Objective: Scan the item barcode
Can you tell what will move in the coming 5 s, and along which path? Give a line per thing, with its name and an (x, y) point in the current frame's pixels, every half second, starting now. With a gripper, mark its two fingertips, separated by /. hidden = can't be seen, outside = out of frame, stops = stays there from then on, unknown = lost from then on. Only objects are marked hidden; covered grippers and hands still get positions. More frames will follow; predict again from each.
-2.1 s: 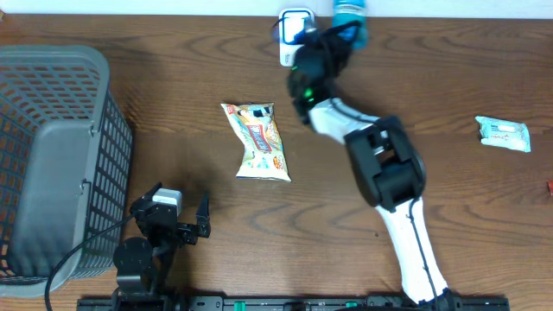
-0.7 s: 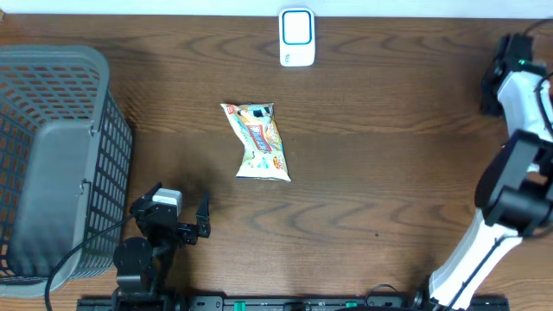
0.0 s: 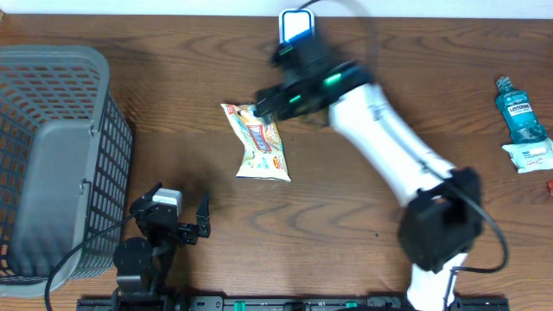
colourful snack bag: (258, 143) (258, 143) (262, 143) (269, 138) (276, 144) (273, 157) (293, 185) (320, 190) (320, 183) (328, 133) (329, 51)
robot's right gripper: (256, 109)/(292, 98) (230, 136)/(264, 119) (265, 144)/(269, 142) (265, 142)/(265, 142) (264, 148)/(264, 148) (258, 156)/(258, 156) (283, 187)/(283, 187) (307, 194)/(307, 194) (308, 186)/(308, 186) (318, 137)/(318, 137) (320, 35)/(320, 35)

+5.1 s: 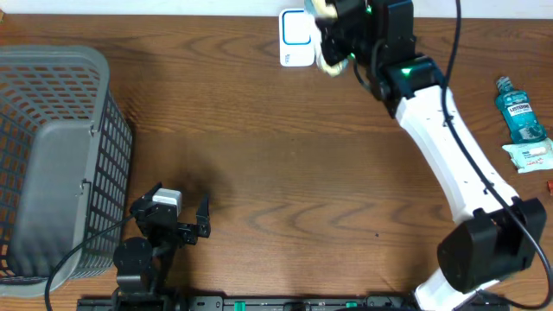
blue mouthwash bottle: (521, 112) (521, 112) (521, 112) (521, 112) (521, 112) hidden hidden hidden (545, 159) hidden (545, 159)
colourful snack bag: (328, 33) (308, 19) (304, 15) (351, 24) (438, 52) (478, 90) (518, 129) (526, 133) (525, 130) stops
light teal wipes packet: (530, 155) (530, 155) (530, 155) (530, 155) (530, 155) hidden hidden hidden (533, 188) (533, 188) hidden
robot's right gripper: (318, 16)/(318, 16) outside outside (340, 22)/(340, 22) (453, 64)/(453, 64) (485, 100)/(485, 100) (531, 123)/(541, 128) outside (497, 31)/outside (482, 115)/(544, 134) (486, 122)/(551, 138)

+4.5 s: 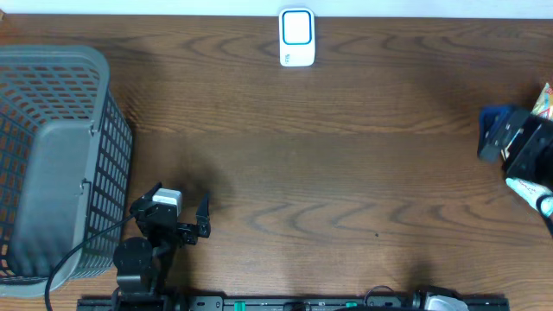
robot's left gripper: (163, 185)/(206, 193) (163, 185)/(206, 193) (163, 185)/(206, 193) (163, 185)/(206, 193) (163, 185)/(206, 193) (163, 185)/(206, 193) (163, 185)/(206, 193) (163, 185)/(206, 193) (152, 186)/(197, 190) (147, 176)/(193, 179) (146, 178)/(191, 177)
robot's right gripper: (482, 115)/(544, 134) (486, 122)/(551, 138) (450, 143)/(509, 144) (428, 166)/(481, 162) (412, 169)/(458, 170) (410, 174)/(456, 177) stops

